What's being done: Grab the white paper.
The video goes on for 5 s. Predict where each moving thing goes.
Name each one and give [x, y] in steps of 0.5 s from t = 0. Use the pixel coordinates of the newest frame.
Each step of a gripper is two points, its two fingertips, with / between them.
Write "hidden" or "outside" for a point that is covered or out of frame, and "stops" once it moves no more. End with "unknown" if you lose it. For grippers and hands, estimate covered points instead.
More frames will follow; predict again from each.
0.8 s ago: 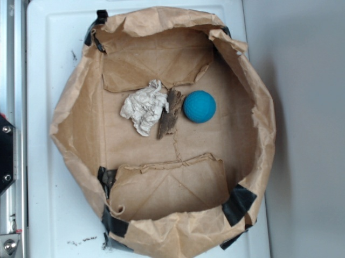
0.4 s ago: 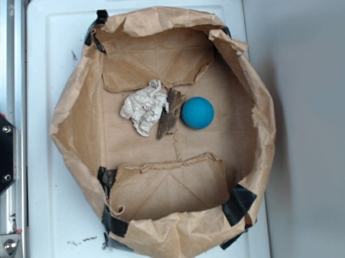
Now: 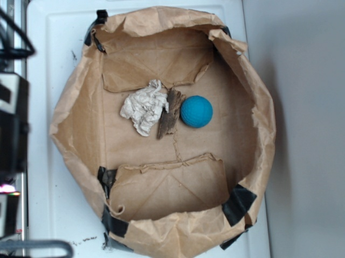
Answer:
crumpled white paper: [144, 107] [144, 107] [144, 107] [144, 107] [144, 107] [144, 107] hidden [134, 104] hidden hidden hidden
robot's right gripper: [26, 123]/[18, 208] [80, 120]/[68, 196] [105, 114]/[96, 184] [175, 82]/[175, 136] [170, 81]/[165, 131] [177, 104]/[174, 139] [167, 109]/[164, 141] [155, 88]/[150, 141] [151, 94]/[146, 141] [155, 113]/[150, 148] [151, 119]/[146, 147]

